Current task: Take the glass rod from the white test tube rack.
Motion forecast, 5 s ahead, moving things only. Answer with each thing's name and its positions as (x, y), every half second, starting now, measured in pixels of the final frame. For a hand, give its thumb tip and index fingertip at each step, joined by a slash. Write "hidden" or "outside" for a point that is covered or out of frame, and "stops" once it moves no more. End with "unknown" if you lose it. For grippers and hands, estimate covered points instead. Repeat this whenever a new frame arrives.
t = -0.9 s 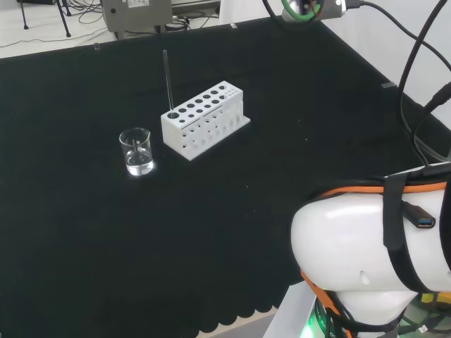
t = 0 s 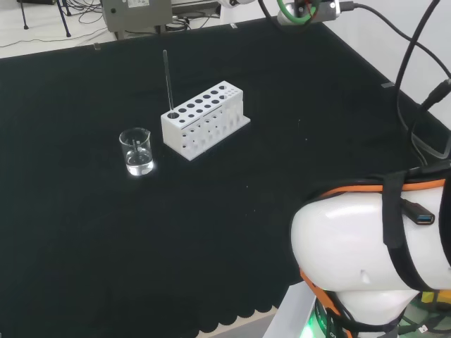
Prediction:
five-fingered robot hand: (223, 2)/(227, 0) (205, 5)/(210, 0) (188, 8)/(193, 1) (172, 11)/(179, 1) (161, 15)/(168, 1) (154, 21)/(159, 3) (152, 23)/(154, 2) (151, 26)/(150, 6) (153, 30)/(150, 12) (159, 37)/(157, 21) (164, 47)/(162, 32)

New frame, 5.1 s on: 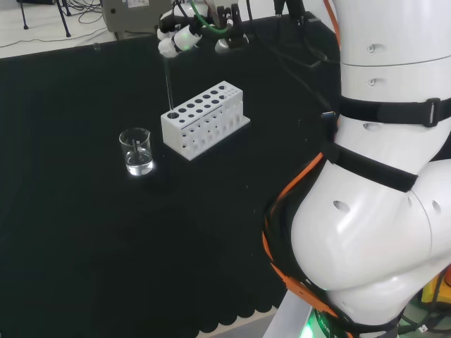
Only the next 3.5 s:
glass rod: (170, 94) (170, 94) (170, 94) (170, 94) (170, 93) (171, 88) (170, 79) (170, 72)
five-fingered robot hand: (164, 49)/(162, 35) (165, 55)/(163, 41) (161, 63)/(159, 49) (161, 64)/(160, 53) (165, 64)/(162, 56) (168, 60)/(163, 54) (166, 51)/(160, 46) (164, 43)/(159, 38)

